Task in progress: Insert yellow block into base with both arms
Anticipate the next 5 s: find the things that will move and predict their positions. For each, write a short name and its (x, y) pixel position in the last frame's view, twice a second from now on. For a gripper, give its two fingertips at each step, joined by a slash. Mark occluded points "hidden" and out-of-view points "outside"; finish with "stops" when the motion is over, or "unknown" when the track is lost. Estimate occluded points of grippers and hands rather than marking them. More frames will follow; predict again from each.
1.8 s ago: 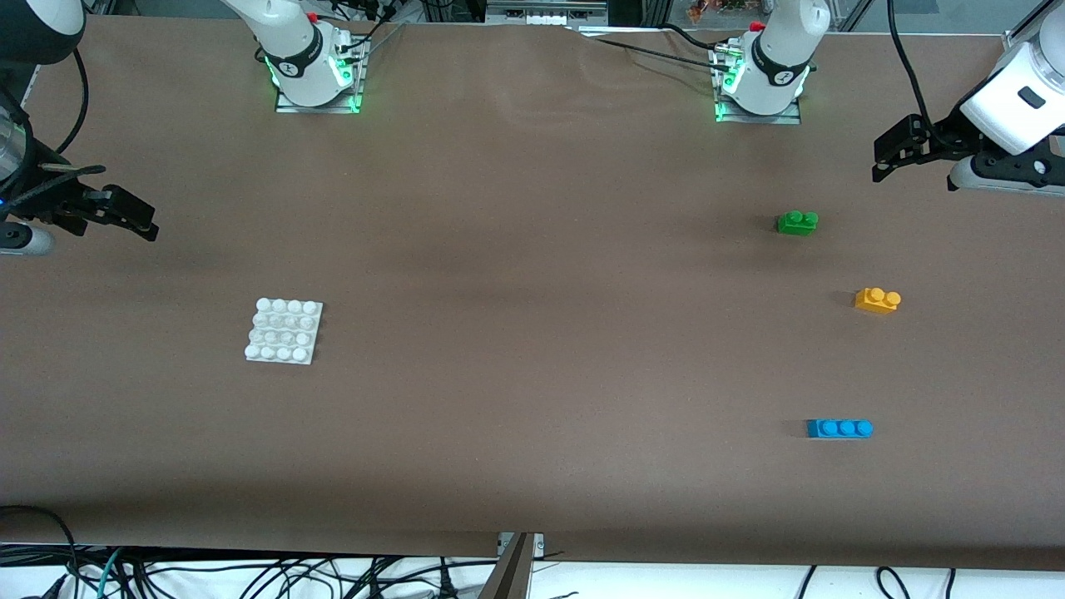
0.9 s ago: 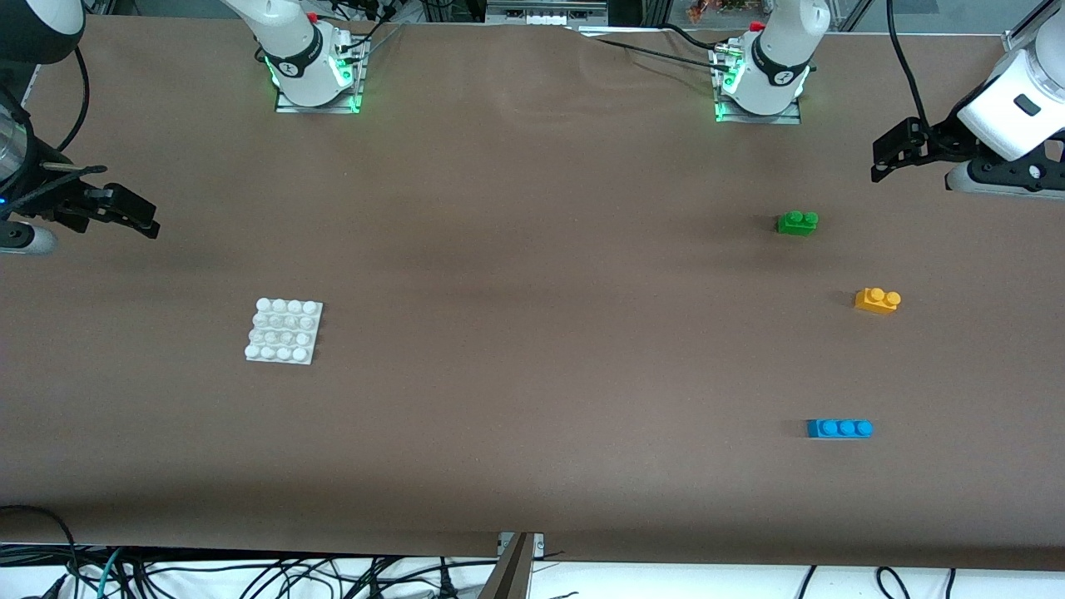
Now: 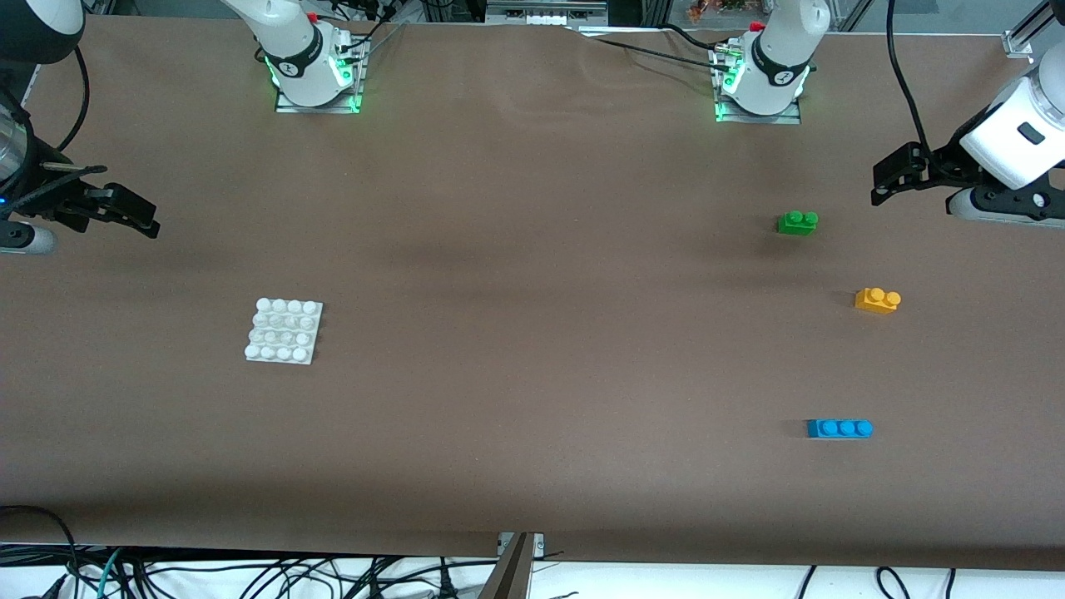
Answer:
robot's right gripper: (88, 226)/(153, 232) (88, 226)/(153, 232) (88, 226)/(153, 232) (88, 226)/(153, 232) (88, 226)/(153, 232) (88, 226)/(153, 232) (89, 226)/(153, 231) (96, 231)/(160, 236) (150, 275)/(205, 281) (186, 319)/(229, 328) (213, 320)/(252, 330)

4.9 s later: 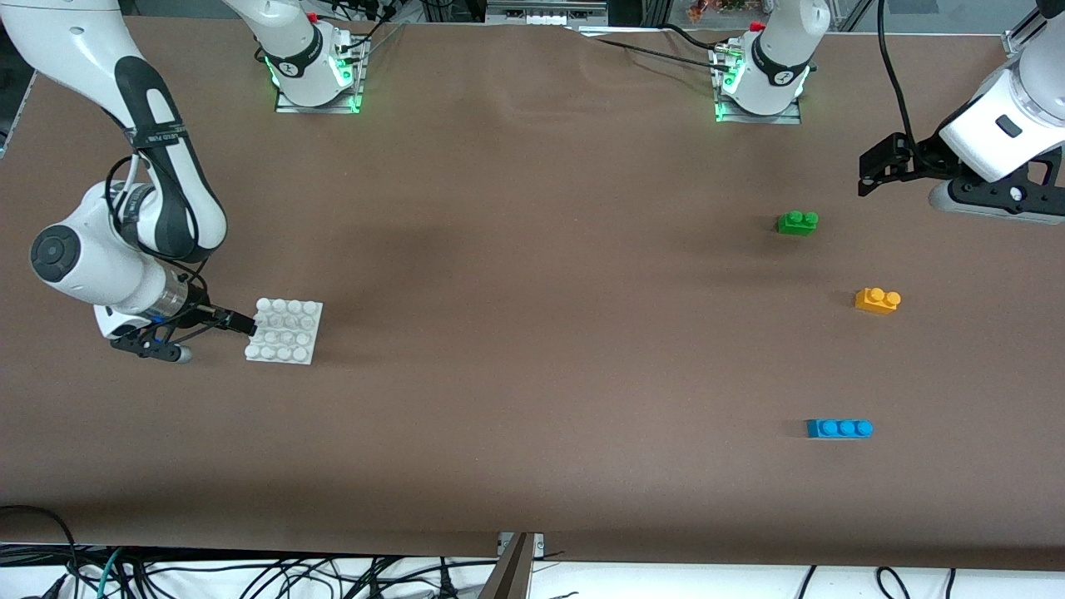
white studded base: (285, 331) (285, 331) (285, 331) (285, 331) (285, 331) (286, 330) (286, 329) (286, 329) (289, 330) (294, 331) (306, 331)
robot's right gripper: (211, 321)/(250, 331) (224, 317)/(261, 327) (233, 316)/(271, 325) (238, 320)/(274, 329) (242, 321)/(278, 330) (244, 317)/(280, 326) (244, 318)/(278, 325) (247, 318)/(280, 325) (255, 321)/(280, 326) (262, 322)/(287, 326) (275, 323)/(300, 327)

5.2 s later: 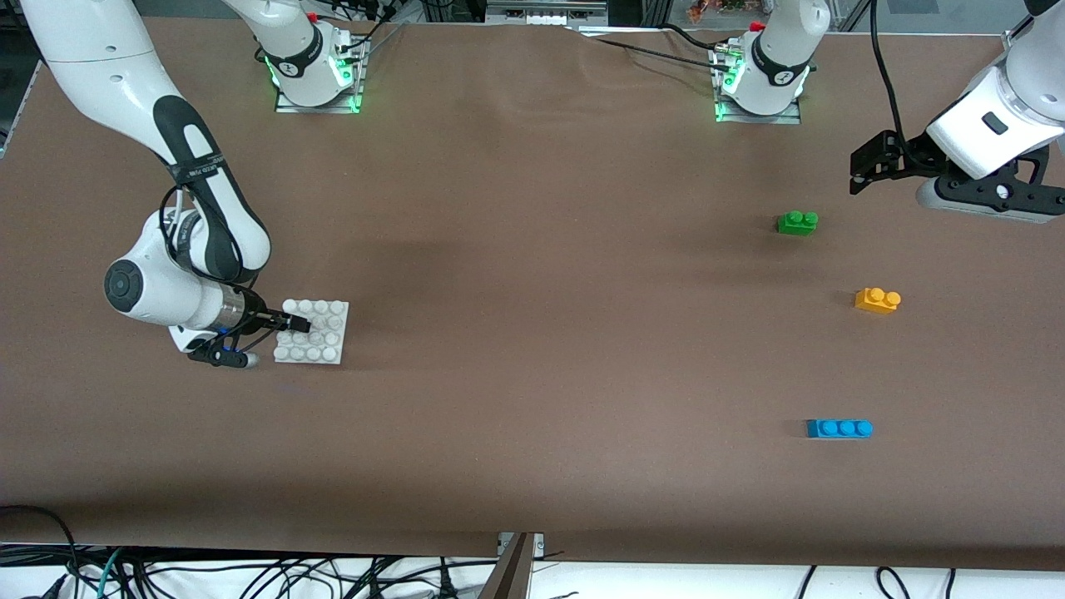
white studded base: (311, 331) (329, 333) (346, 334) (364, 334) (383, 332) (399, 330) (419, 328) (439, 327) (460, 325) (484, 321) (510, 315)
robot's right gripper: (280, 323)/(304, 327) (298, 324)/(323, 329) (317, 325)/(341, 330) (331, 326)/(356, 329) (352, 324)/(377, 327) (367, 321)/(392, 324) (383, 320)/(409, 324) (405, 319)/(430, 322) (427, 316)/(453, 320) (452, 312)/(478, 316) (477, 306)/(503, 310)

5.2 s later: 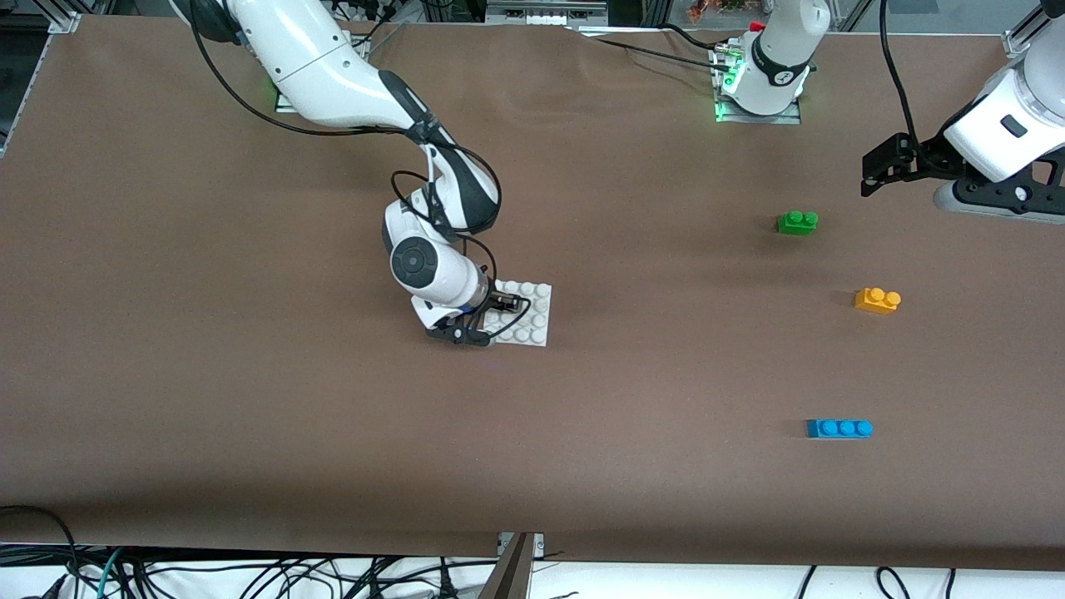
white studded base: (517, 313) (535, 304) (554, 301) (563, 301) stops
robot's left gripper: (866, 190)/(933, 198) (865, 190)/(933, 198) (866, 190)/(934, 198) (872, 190)/(941, 198) (868, 201)/(937, 209) (858, 215)/(925, 223) (836, 236)/(896, 242) (849, 270)/(901, 280) (857, 295)/(902, 309) stops
robot's right gripper: (486, 304)/(512, 308) (504, 296)/(530, 300) (521, 294)/(548, 297) (528, 293)/(560, 296) (528, 296)/(567, 299) (518, 301)/(559, 305) (449, 314)/(493, 316) (327, 326)/(375, 326) (254, 324)/(307, 328) (145, 264)/(205, 270) (73, 185)/(136, 194)

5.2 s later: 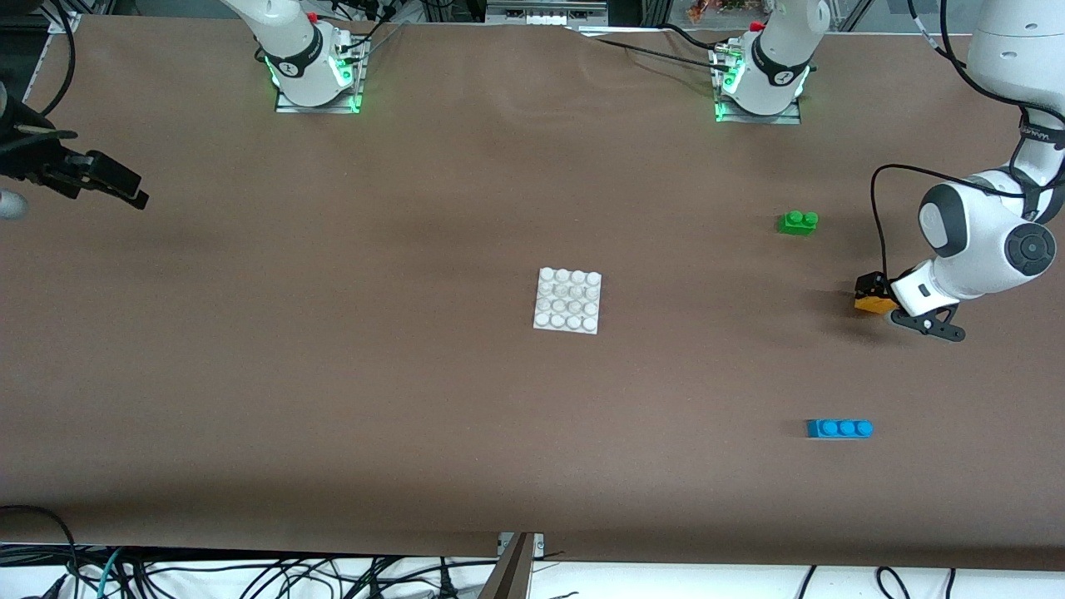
yellow block: (877, 301) (877, 301) (874, 301) (878, 298) (811, 292) hidden hidden hidden hidden hidden hidden
robot's left gripper: (860, 294)/(902, 307) (857, 294)/(899, 307) (858, 295)/(892, 305) (862, 292)/(892, 301) (812, 288)/(846, 295) (678, 269)/(711, 272) (590, 275)/(622, 275) (553, 275)/(584, 274) (557, 282)/(588, 281) stops
robot's right gripper: (79, 192)/(141, 201) (92, 207)/(152, 216) stops

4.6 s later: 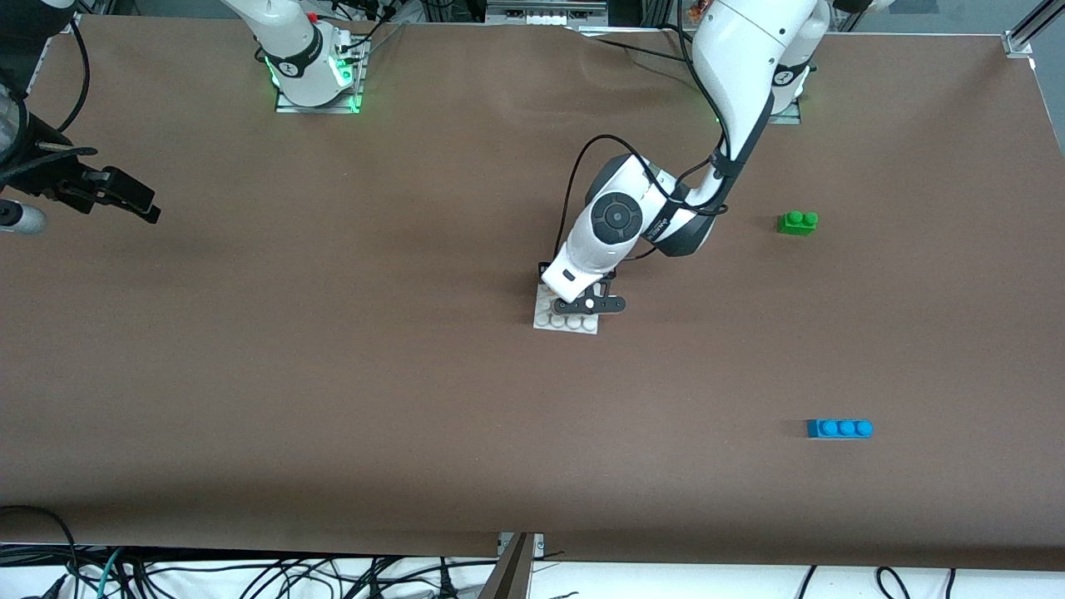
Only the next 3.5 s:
robot's left gripper: (552, 282)/(582, 281) (553, 282)/(583, 282) (557, 286)/(587, 286) (557, 288)/(590, 288) (548, 297)/(592, 297) (601, 288)/(650, 284) (752, 230)/(810, 238) (850, 204)/(911, 210)

